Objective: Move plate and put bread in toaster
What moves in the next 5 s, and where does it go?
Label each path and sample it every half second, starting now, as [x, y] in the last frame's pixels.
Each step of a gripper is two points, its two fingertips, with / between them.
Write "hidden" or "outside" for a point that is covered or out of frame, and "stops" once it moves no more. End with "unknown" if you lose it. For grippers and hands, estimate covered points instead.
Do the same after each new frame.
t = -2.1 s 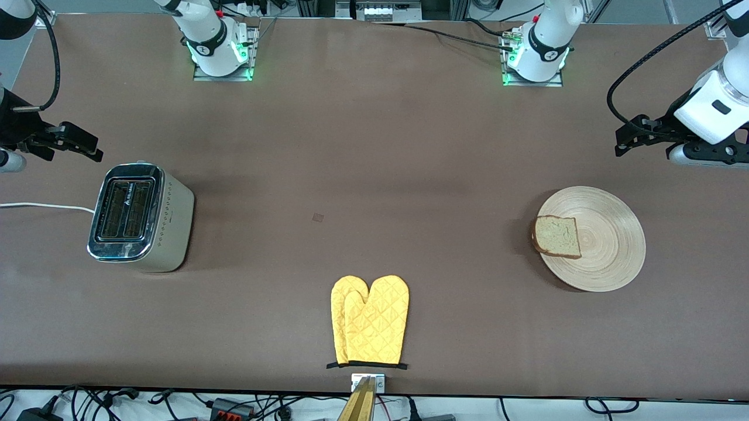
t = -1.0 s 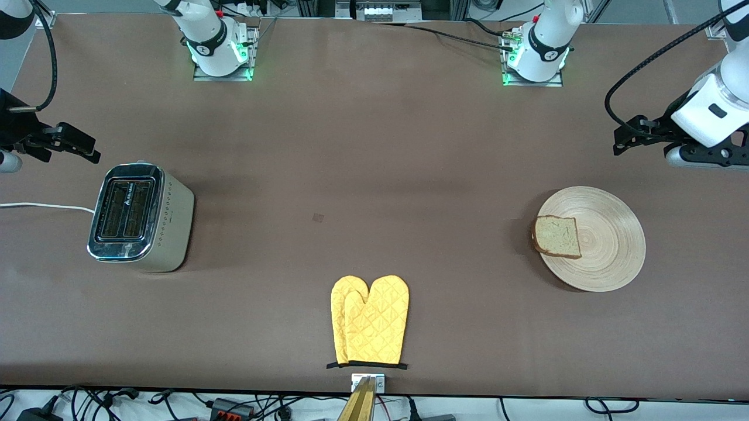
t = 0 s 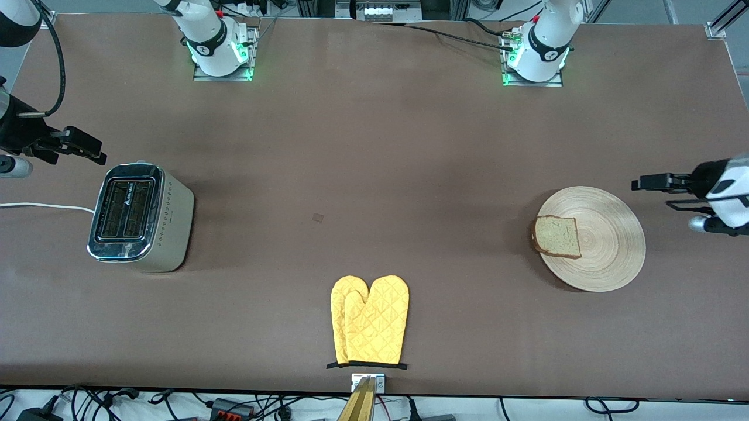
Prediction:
round wooden plate: [591, 239] [591, 239] [591, 239] [591, 239] [591, 239] [587, 235] [580, 230] [574, 225] [540, 224] [487, 224] [436, 224]
slice of bread: [557, 236] [557, 236] [557, 236] [557, 236] [557, 236] [553, 233] [546, 227] [539, 222] [504, 221] [450, 224] [399, 225]
robot's left gripper: [634, 186]/[668, 190] [657, 209]/[680, 216] [653, 224]/[665, 232] [639, 234]/[646, 240] [631, 238]/[634, 242] [627, 239]/[629, 242] [624, 235]/[624, 236] [616, 223]/[616, 224] [586, 232]/[586, 233] [528, 228]/[529, 228] [472, 220]/[473, 220]
robot's right gripper: [60, 159]/[103, 160] [62, 159]/[106, 160] [62, 159]/[106, 160] [61, 158]/[105, 160] [60, 158]/[104, 159] [62, 157]/[106, 158] [68, 159]/[111, 160] [70, 159]/[113, 160] [76, 158]/[118, 159] [105, 172]/[146, 170] [107, 176]/[148, 175]

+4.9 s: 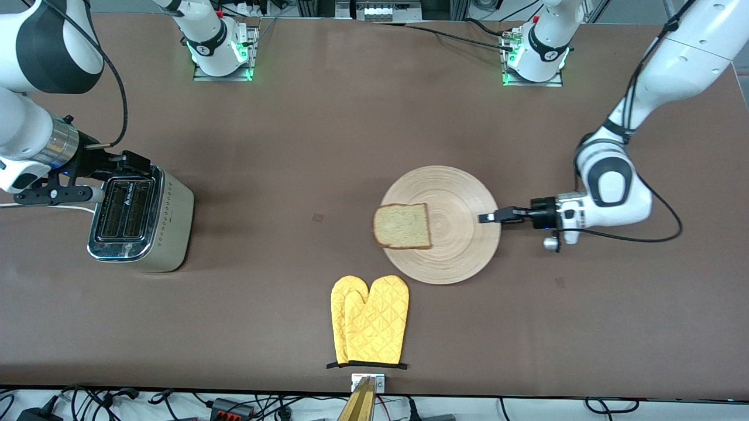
round wooden plate: [440, 225] [410, 220] [379, 215] [365, 214] stops
slice of bread: [403, 226] [373, 221] [344, 217] [330, 216] stops
robot's left gripper: [479, 220]/[479, 220] [425, 215]/[426, 215] [410, 209]/[411, 209] [400, 208]/[401, 209] [398, 211]/[402, 214] [414, 219]/[424, 227] [445, 225]/[454, 239] [493, 226]/[502, 246] [537, 215]/[548, 237] [570, 203]/[591, 224] [596, 177]/[634, 193]
robot's right gripper: [109, 176]/[149, 175] [104, 178]/[144, 177] [132, 190]/[170, 186] [176, 198]/[204, 195] [205, 205]/[232, 201] [240, 219]/[266, 213] [261, 217]/[287, 211] [284, 223]/[307, 218] [297, 217]/[319, 214] [299, 217]/[319, 214] [307, 217]/[315, 216]

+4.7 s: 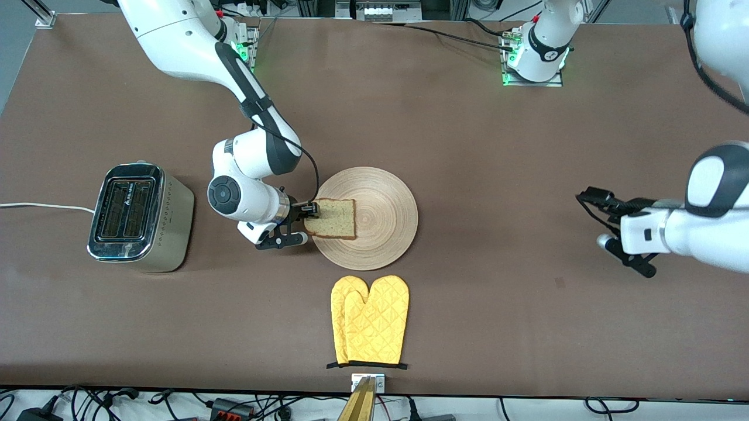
slice of bread: [330, 218] [331, 219] [331, 221] [314, 218] [216, 217] [133, 208] [117, 204] [124, 204] [127, 204] stops
robot's left gripper: [581, 197]/[607, 217] [602, 173]/[643, 185] [599, 171]/[645, 177] [615, 176]/[662, 178] [613, 162]/[660, 164] [606, 158]/[654, 162] [609, 145]/[657, 148] stops
robot's right gripper: [301, 217]/[319, 214] [309, 217]/[313, 217] [310, 218]/[313, 218] [301, 212]/[304, 211] [187, 206]/[191, 206] [95, 191]/[99, 191] [79, 194]/[84, 194] [89, 194]/[93, 194] [95, 194]/[99, 194] [101, 202]/[106, 201] [96, 204]/[124, 206]

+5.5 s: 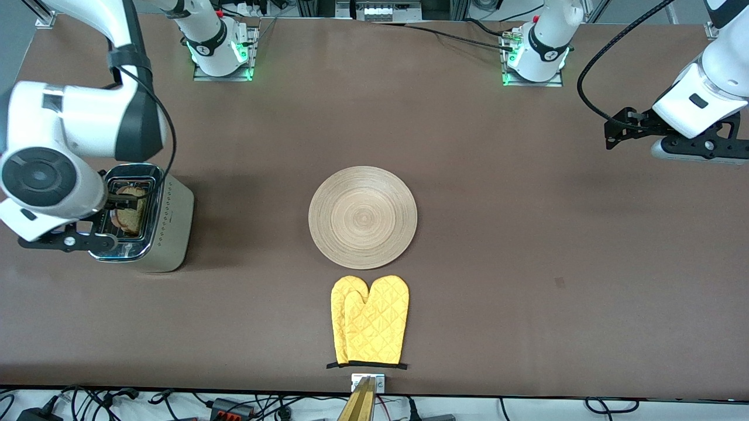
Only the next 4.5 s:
robot's right gripper: [70, 197]/[121, 202] [70, 186]/[118, 195] [82, 186]/[125, 191] [61, 193]/[102, 198] [53, 179]/[97, 182] [59, 160]/[104, 163] [64, 159]/[108, 162] stops

